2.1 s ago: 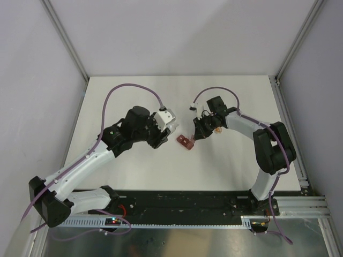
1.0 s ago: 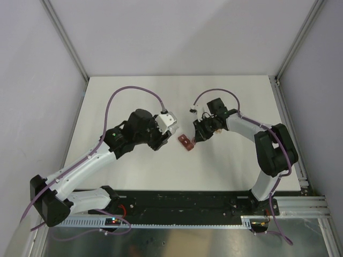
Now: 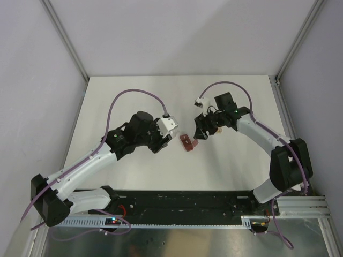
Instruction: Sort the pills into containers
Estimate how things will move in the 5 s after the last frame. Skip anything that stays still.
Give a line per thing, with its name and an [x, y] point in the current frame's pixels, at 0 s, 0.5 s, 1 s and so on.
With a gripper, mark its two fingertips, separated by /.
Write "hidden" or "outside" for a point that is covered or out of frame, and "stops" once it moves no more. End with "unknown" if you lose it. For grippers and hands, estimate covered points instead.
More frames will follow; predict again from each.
clear pill bottle: [173, 132] [175, 132] [178, 132] [180, 132] [180, 131] [177, 128] [180, 128] stops
robot's left gripper: [162, 135]/[167, 145] [166, 133]/[171, 143] [170, 133]/[175, 143] [171, 133]/[176, 143] [171, 132]/[176, 142] [171, 119]/[180, 137] [174, 119]/[182, 140] [175, 118]/[184, 137] [175, 116]/[184, 134] [175, 116]/[184, 135] [178, 122]/[183, 133]
robot's right gripper: [194, 138]/[200, 131] [188, 126]/[194, 114] [181, 132]/[185, 122] [178, 133]/[180, 128] [179, 132]/[180, 128] [182, 128]/[183, 125] [186, 124]/[185, 122] stops

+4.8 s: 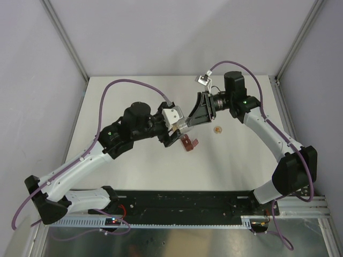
clear pill bottle: [181, 127] [182, 127] [184, 135] [183, 141] [183, 143] stops
robot's left gripper: [176, 118]/[184, 135] [178, 123]/[183, 134] [176, 133]/[180, 143] [174, 141]/[178, 151] [175, 144]/[179, 153] [177, 145]/[182, 153] [176, 148]/[180, 156] [175, 147]/[179, 155] [175, 145]/[179, 154] stops
robot's right gripper: [187, 124]/[185, 122] [187, 125]/[186, 122] [191, 127]/[192, 121] [202, 124]/[206, 116] [207, 127]/[212, 119] [211, 130]/[217, 122] [212, 132]/[217, 123] [212, 133]/[217, 125] stops

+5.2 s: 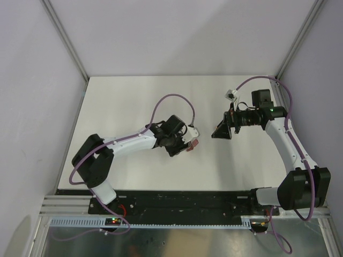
clear pill bottle: [186, 142] [186, 142] [186, 142] [186, 142] [186, 142] [185, 143] [184, 143] [185, 133] [188, 125] [190, 123] [191, 124]
robot's left gripper: [174, 145]/[178, 153] [175, 144]/[179, 153] [175, 144]/[179, 153] [175, 144]/[178, 153] [175, 144]/[178, 153] [173, 145]/[177, 154] [175, 144]/[178, 153] [177, 132]/[181, 142] [182, 121]/[188, 132] [184, 125]/[189, 135] [186, 123]/[191, 134]
robot's right gripper: [212, 135]/[217, 127] [212, 136]/[217, 127] [213, 137]/[218, 128] [213, 138]/[218, 129] [213, 138]/[218, 130] [213, 139]/[219, 130] [213, 138]/[219, 129] [209, 134]/[214, 126] [197, 126]/[200, 118] [193, 126]/[194, 119] [196, 125]/[198, 116]

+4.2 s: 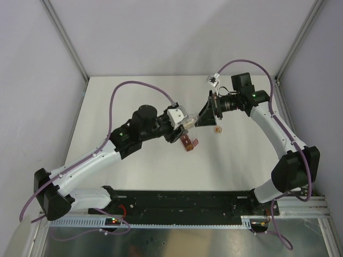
robot's right gripper: [195, 125]/[197, 118] [195, 126]/[196, 117] [196, 126]/[199, 118] [196, 128]/[198, 121] [198, 127]/[200, 120] [198, 127]/[200, 120] [199, 128]/[201, 120] [199, 128]/[201, 120] [210, 121]/[217, 111] [219, 118]/[234, 111] [215, 130]/[228, 124]

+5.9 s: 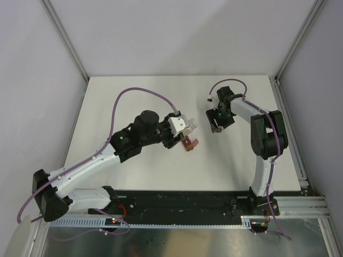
clear pill bottle: [188, 127] [188, 127] [187, 127] [183, 124] [184, 121] [186, 124] [188, 127] stops
small orange bottle cap: [218, 130] [218, 130] [217, 127] [213, 113] [204, 110] [201, 114] [197, 118] [197, 120] stops
robot's right gripper: [213, 132]/[223, 128] [213, 132]/[221, 130] [215, 133]/[221, 131] [211, 112]/[217, 109] [204, 113]/[207, 108] [200, 119]/[200, 114] [196, 123]/[197, 118] [197, 125]/[197, 120] [196, 126]/[197, 121] stops

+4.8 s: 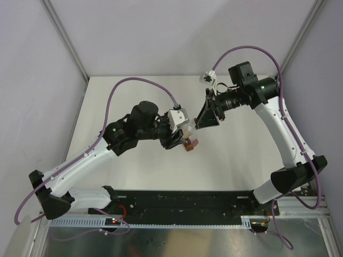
clear pill bottle: [188, 128] [187, 126] [188, 123] [188, 121] [189, 124] [190, 134] [191, 137] [191, 136] [189, 129] [188, 121] [189, 118]
small orange bottle cap: [196, 122] [195, 121] hidden hidden [196, 118] [198, 128] [200, 132] [199, 130] [197, 123] hidden hidden
robot's left gripper: [181, 130]/[186, 141] [177, 129]/[183, 140] [176, 126]/[182, 136] [179, 122]/[186, 132] [180, 125]/[185, 136] [185, 137]/[186, 149] [187, 140]/[188, 152] [187, 141]/[188, 152] [184, 135]/[186, 146] [174, 122]/[180, 133] [174, 116]/[181, 126]
robot's right gripper: [195, 127]/[196, 122] [193, 125]/[193, 122] [191, 122]/[193, 120] [195, 120]/[197, 118] [206, 122]/[209, 112] [203, 134]/[204, 117] [199, 143]/[198, 124] [199, 140]/[198, 130] [196, 133]/[196, 125] [190, 120]/[191, 118] [191, 122]/[194, 118]

